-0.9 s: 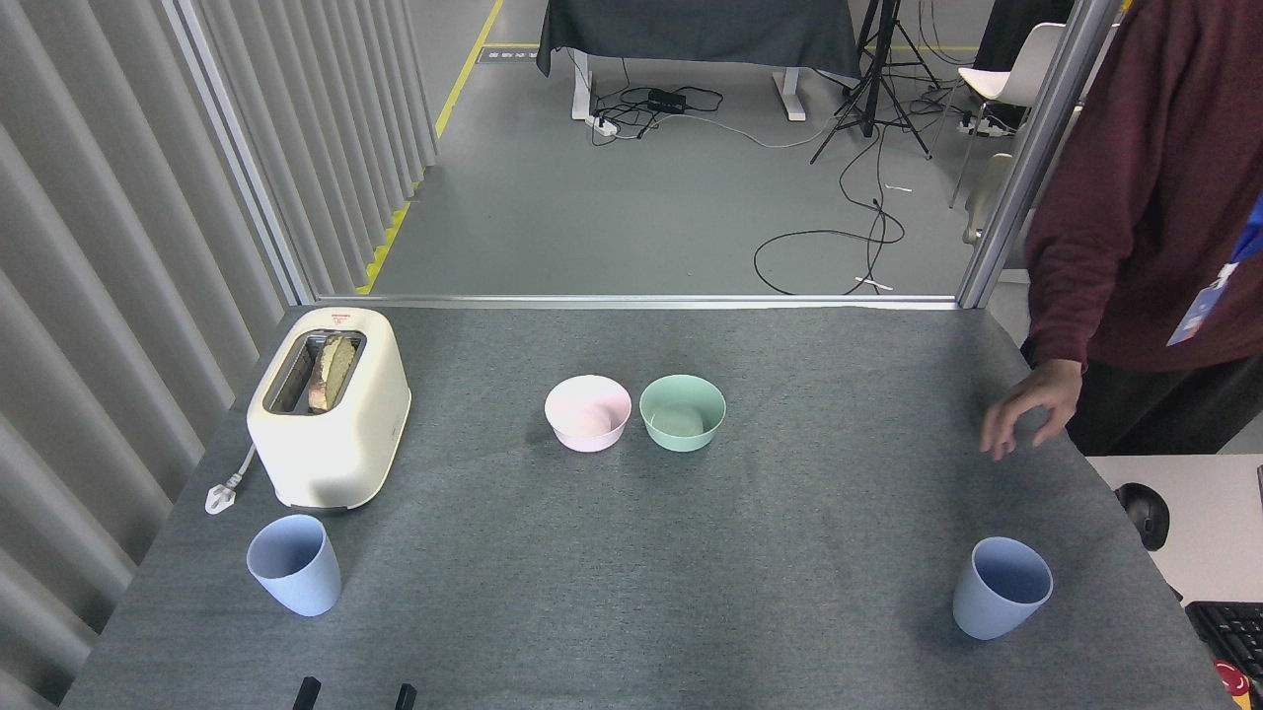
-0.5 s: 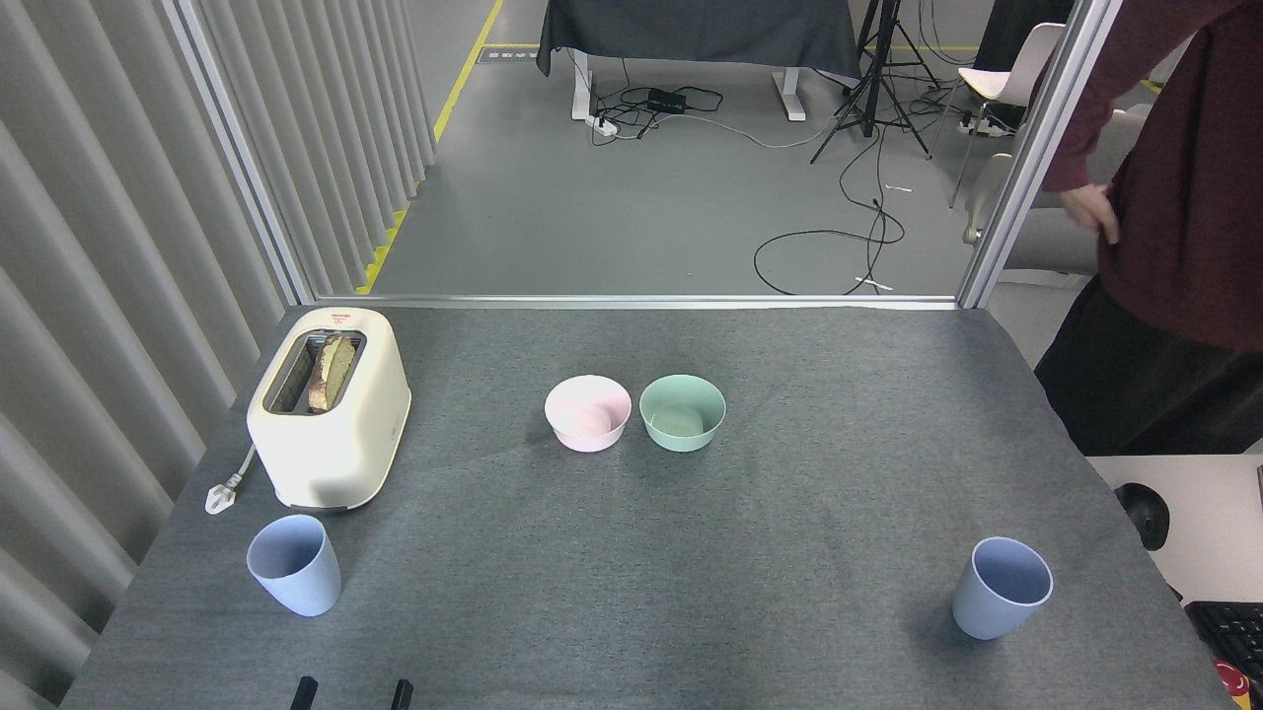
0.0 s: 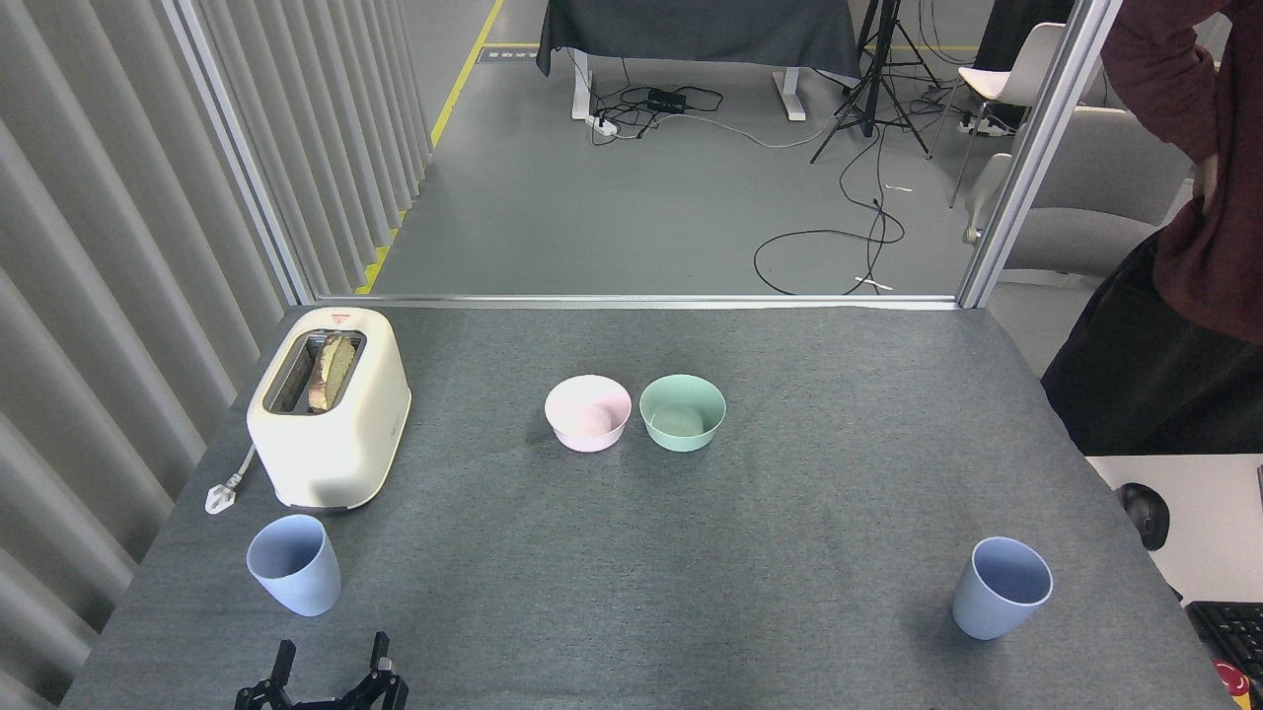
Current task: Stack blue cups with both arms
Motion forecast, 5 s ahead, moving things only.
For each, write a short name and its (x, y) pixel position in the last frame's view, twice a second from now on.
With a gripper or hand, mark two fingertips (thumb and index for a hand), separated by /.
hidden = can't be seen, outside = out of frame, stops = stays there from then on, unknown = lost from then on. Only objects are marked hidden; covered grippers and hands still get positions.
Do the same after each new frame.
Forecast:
light blue cup: (294, 564) (294, 564) (294, 562) (283, 557) (355, 563) (526, 595) (600, 639) (612, 653) stops
hand on the left: (1206, 213)/(1198, 199) (1213, 220)/(1203, 204) (1215, 224)/(1205, 208) (1219, 233)/(1209, 216) (1226, 236)/(1215, 220) (1233, 239)/(1222, 223) (1233, 241)/(1222, 225) (1235, 242)/(1223, 226) (1222, 222)/(1210, 206) (1188, 209)/(1176, 195) (1174, 183)/(1162, 157)
robot's left gripper: (300, 643)/(385, 635) (285, 603)/(367, 593) (267, 587)/(350, 576) (271, 555)/(316, 549) (304, 547)/(341, 546) (535, 584)/(570, 605) (578, 617)/(644, 670) (584, 627)/(649, 684) (516, 640)/(581, 691) (257, 618)/(341, 618) (234, 615)/(319, 601)
robot's right gripper: outside/(934, 704) outside/(927, 704) (1016, 708)/(919, 704) (1011, 705)/(914, 700) (989, 701)/(894, 696) (984, 691)/(889, 688) (985, 682)/(890, 680) (985, 681)/(889, 679) (985, 679)/(889, 677) (988, 682)/(893, 678) (1081, 695)/(985, 675)

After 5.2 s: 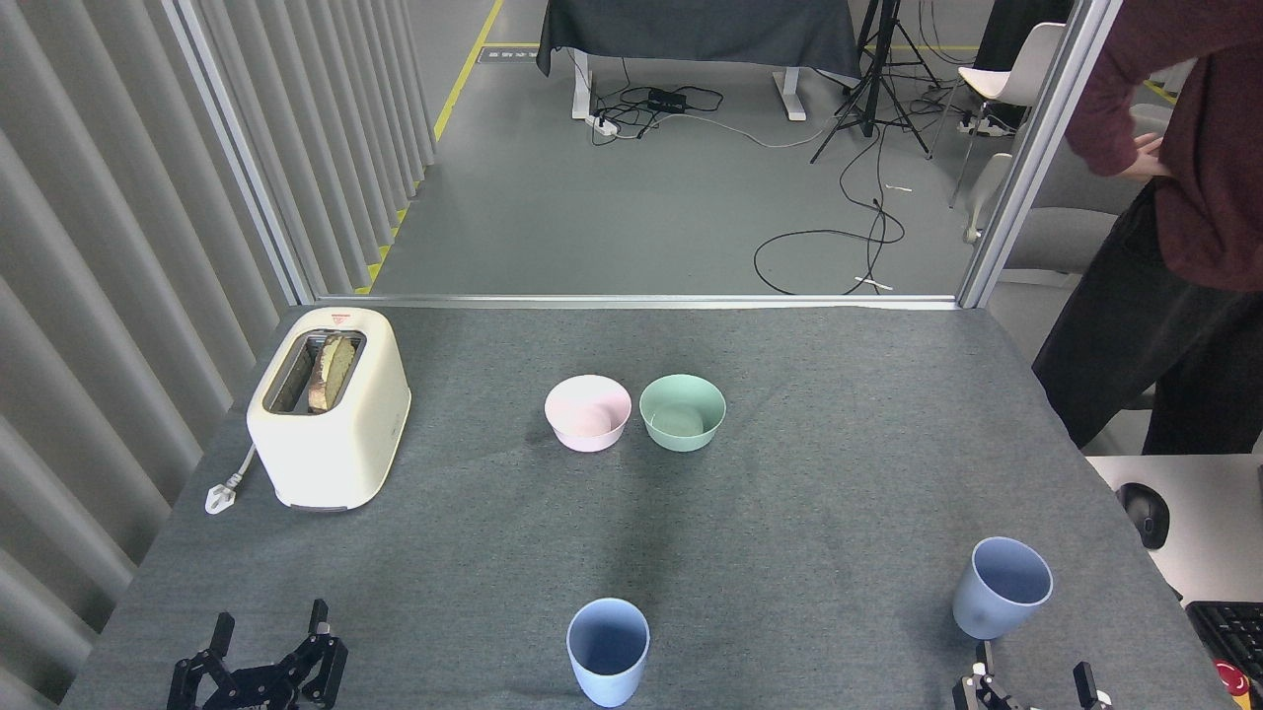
light blue cup: (1001, 588) (1001, 588) (983, 570) (794, 563) (613, 568) (608, 591) (608, 601) (611, 621) stops
hand on the left: (1168, 174)/(1156, 142) (1025, 246)/(1014, 259) (1016, 322)/(1001, 317) outside (1006, 321)/(997, 319) outside outside outside outside outside (1241, 331)/(1239, 363)
robot's left gripper: (238, 615)/(323, 602) (236, 620)/(322, 607) (240, 622)/(325, 609) (256, 622)/(341, 611) (257, 626)/(341, 615) (258, 629)/(342, 618) (258, 634)/(341, 622) (258, 633)/(341, 622) (260, 626)/(343, 615) (279, 608)/(360, 605) (294, 633)/(371, 639)
robot's right gripper: (1079, 656)/(987, 637) (1038, 591)/(955, 577) (982, 556)/(963, 555) (750, 512)/(731, 518) (600, 551)/(580, 562) (603, 573)/(583, 584) (641, 565)/(557, 610) (695, 480)/(604, 514) (1034, 629)/(937, 621) (1068, 708)/(973, 688) (1054, 708)/(960, 692)

